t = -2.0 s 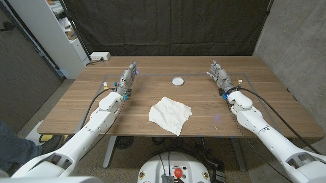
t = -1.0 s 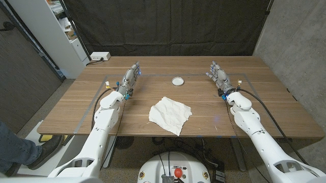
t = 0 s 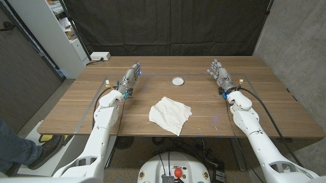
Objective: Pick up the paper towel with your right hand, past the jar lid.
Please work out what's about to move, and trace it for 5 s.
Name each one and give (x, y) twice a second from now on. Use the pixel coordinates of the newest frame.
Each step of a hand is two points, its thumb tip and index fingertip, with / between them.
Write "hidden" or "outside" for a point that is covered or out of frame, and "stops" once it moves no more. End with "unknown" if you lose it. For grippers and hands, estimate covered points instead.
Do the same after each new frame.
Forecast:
right robot hand: (207, 71)/(215, 59) (208, 68)/(217, 57) (208, 66)/(218, 55) (207, 63)/(218, 53) (206, 60)/(217, 51) (205, 58)/(216, 49) (203, 57)/(212, 48) (202, 56)/(208, 46) (200, 56)/(205, 46) (199, 55)/(203, 45) (198, 54)/(202, 44)

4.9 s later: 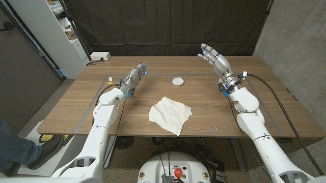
right robot hand: (198, 54)/(202, 44) (196, 54)/(201, 44) (195, 55)/(198, 45) (193, 56)/(195, 46) (191, 60)/(191, 48) (188, 64)/(187, 50) (185, 67)/(184, 52) (183, 71)/(182, 55) (180, 74)/(180, 57) (178, 76)/(178, 58) (175, 80)/(175, 62)

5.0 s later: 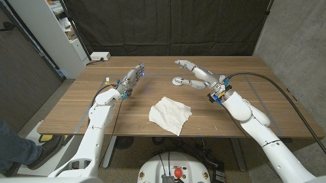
right robot hand: (175, 80)/(175, 62) (173, 84)/(173, 65) (173, 87)/(172, 68) (172, 89)/(171, 71) (172, 92)/(170, 74) (172, 95)/(169, 78) (172, 97)/(169, 81) (173, 99)/(169, 83) (173, 103)/(169, 87) (174, 106)/(169, 91) (175, 109)/(169, 94)

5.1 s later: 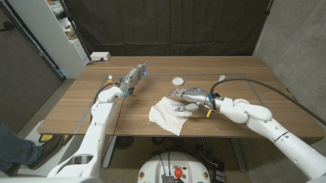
right robot hand: (175, 110)/(169, 95) (174, 112)/(168, 99) (174, 115)/(167, 102) (175, 118)/(167, 105) (177, 119)/(169, 107) (178, 120)/(171, 109) (178, 120)/(171, 110) (178, 120)/(171, 110) (177, 118)/(171, 109) (175, 115)/(171, 109) (174, 113)/(170, 109)

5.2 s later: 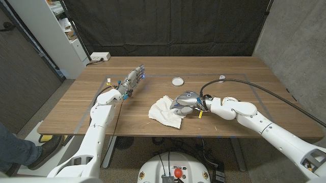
white paper towel: (168, 112) (168, 110) (169, 109) (171, 109) (173, 109) (174, 109) (174, 107) (173, 105) (173, 103) (172, 100) (172, 98)
right robot hand: (174, 112)/(170, 108) (173, 109)/(170, 107) (174, 108)/(171, 107) (176, 107)/(173, 106) (178, 108)/(176, 106) (179, 108)/(177, 106) (179, 106)/(176, 104) (179, 104)/(176, 102) (179, 101)/(176, 99) (178, 99)/(176, 96) (178, 96)/(176, 94)

